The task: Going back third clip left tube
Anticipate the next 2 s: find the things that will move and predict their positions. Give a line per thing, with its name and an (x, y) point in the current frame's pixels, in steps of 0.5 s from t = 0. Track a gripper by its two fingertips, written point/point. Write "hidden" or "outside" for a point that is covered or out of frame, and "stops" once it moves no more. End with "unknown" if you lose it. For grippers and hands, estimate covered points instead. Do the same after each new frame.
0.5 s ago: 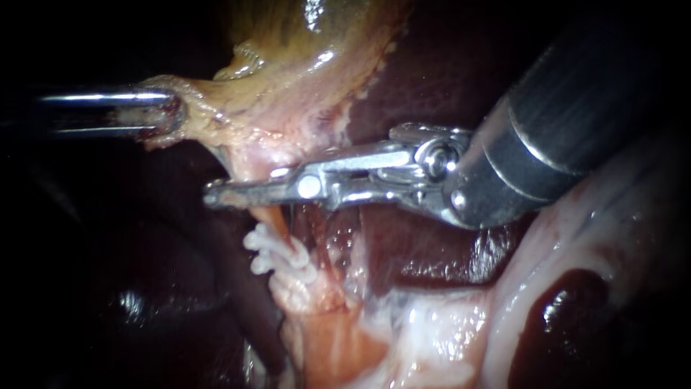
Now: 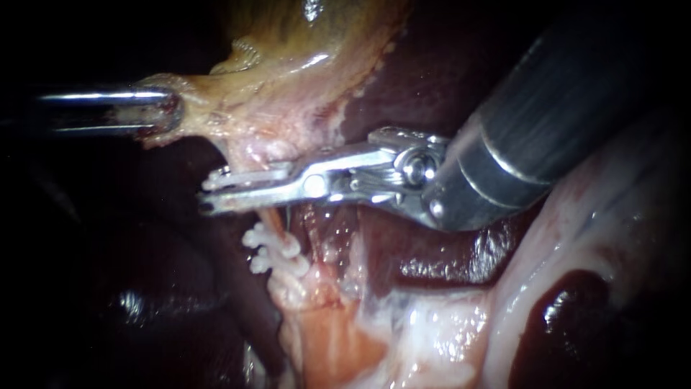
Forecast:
white surgical clip: (246, 177) (246, 172) (248, 175) (265, 181) (285, 188)
yellow-green gallbladder with ducts: (287, 84) (287, 82) (290, 83) (302, 87) (314, 91)
left gripper: (179, 103)/(177, 120) (179, 104)/(177, 121) (183, 106)/(181, 123) (207, 116)/(205, 133) (235, 128)/(232, 144)
right gripper: (203, 196)/(201, 207) (292, 180)/(289, 226) (388, 187)/(387, 254) (413, 190)/(414, 258) (415, 189)/(417, 258)

